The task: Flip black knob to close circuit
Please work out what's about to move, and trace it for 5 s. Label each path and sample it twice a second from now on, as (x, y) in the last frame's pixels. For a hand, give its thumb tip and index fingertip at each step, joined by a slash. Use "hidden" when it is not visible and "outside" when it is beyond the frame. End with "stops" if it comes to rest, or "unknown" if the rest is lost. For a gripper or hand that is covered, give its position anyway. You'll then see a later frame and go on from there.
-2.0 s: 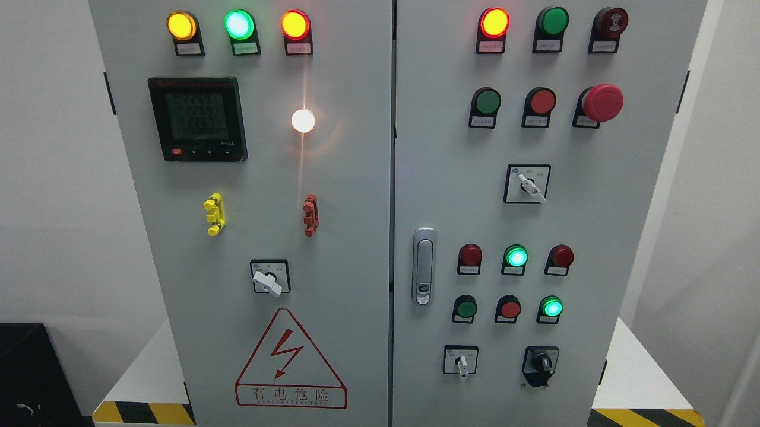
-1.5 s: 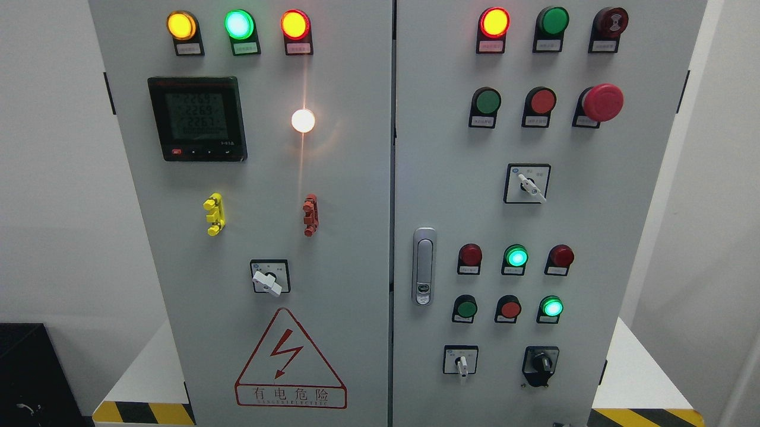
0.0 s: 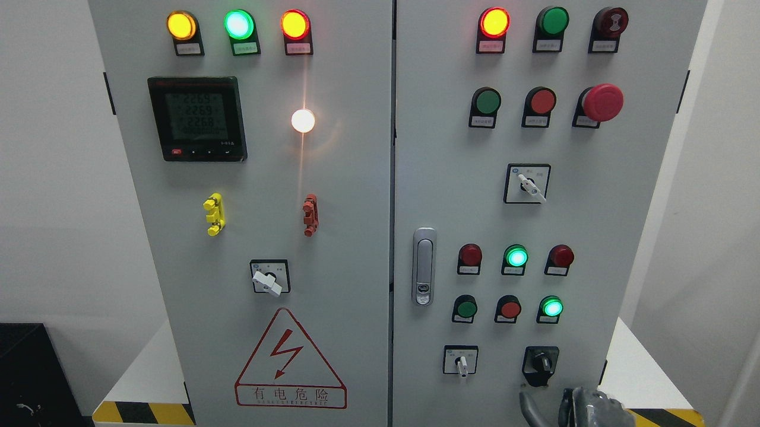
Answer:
grey robot hand: (522, 394)/(563, 420) (524, 387)/(564, 416) (526, 381)/(566, 410) (528, 379)/(568, 408) (530, 377)/(572, 406) (531, 377)/(573, 406) (533, 377)/(575, 406) (537, 378)/(579, 405) (541, 379)/(583, 405) stops

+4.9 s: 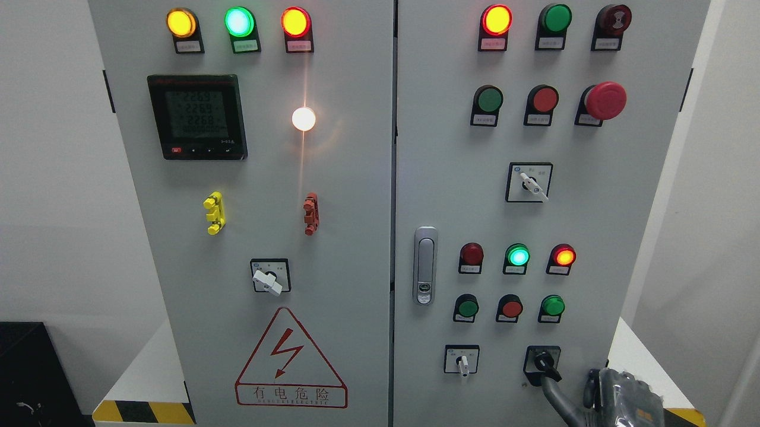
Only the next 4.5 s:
grey robot hand: (546, 381)/(588, 404) (544, 378)/(585, 403) (539, 377)/(582, 404) (529, 380)/(571, 407) (519, 383)/(560, 410) (521, 397)/(558, 421) (533, 412)/(563, 426) outside outside outside

